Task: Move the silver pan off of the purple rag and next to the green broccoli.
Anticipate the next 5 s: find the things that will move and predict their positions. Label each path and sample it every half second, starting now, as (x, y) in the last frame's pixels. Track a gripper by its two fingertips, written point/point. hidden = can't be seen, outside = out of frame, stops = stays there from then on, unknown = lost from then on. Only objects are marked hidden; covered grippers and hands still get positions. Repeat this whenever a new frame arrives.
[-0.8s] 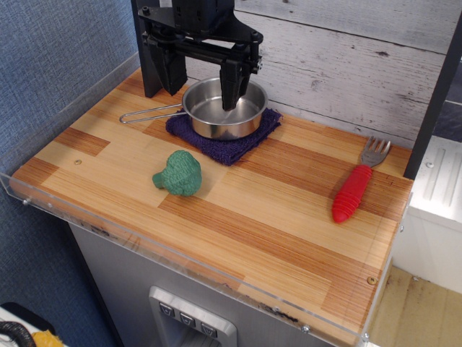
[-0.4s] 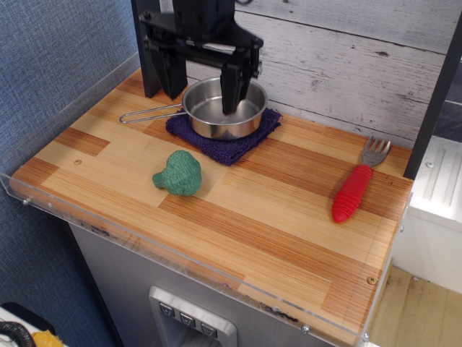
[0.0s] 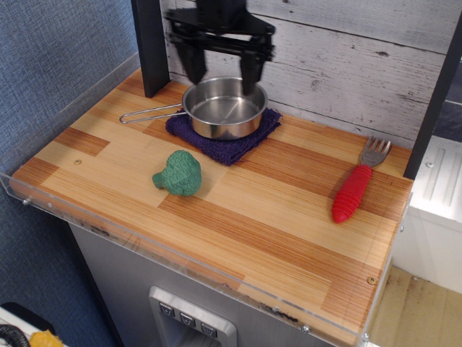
silver pan: (219, 109) (219, 109) (219, 109) (219, 109) (219, 109) (220, 110) (208, 74) (130, 93) (119, 124) (116, 142) (112, 147)
black robot gripper: (196, 82)/(248, 95) (237, 82)/(282, 92) (239, 94)/(281, 105) (241, 106)/(280, 118) (247, 119)/(274, 127) (253, 121)/(266, 125) (242, 68)/(251, 71) (162, 86)/(172, 89) (149, 120)/(159, 123) (149, 147)/(159, 150) (146, 154)/(155, 157)

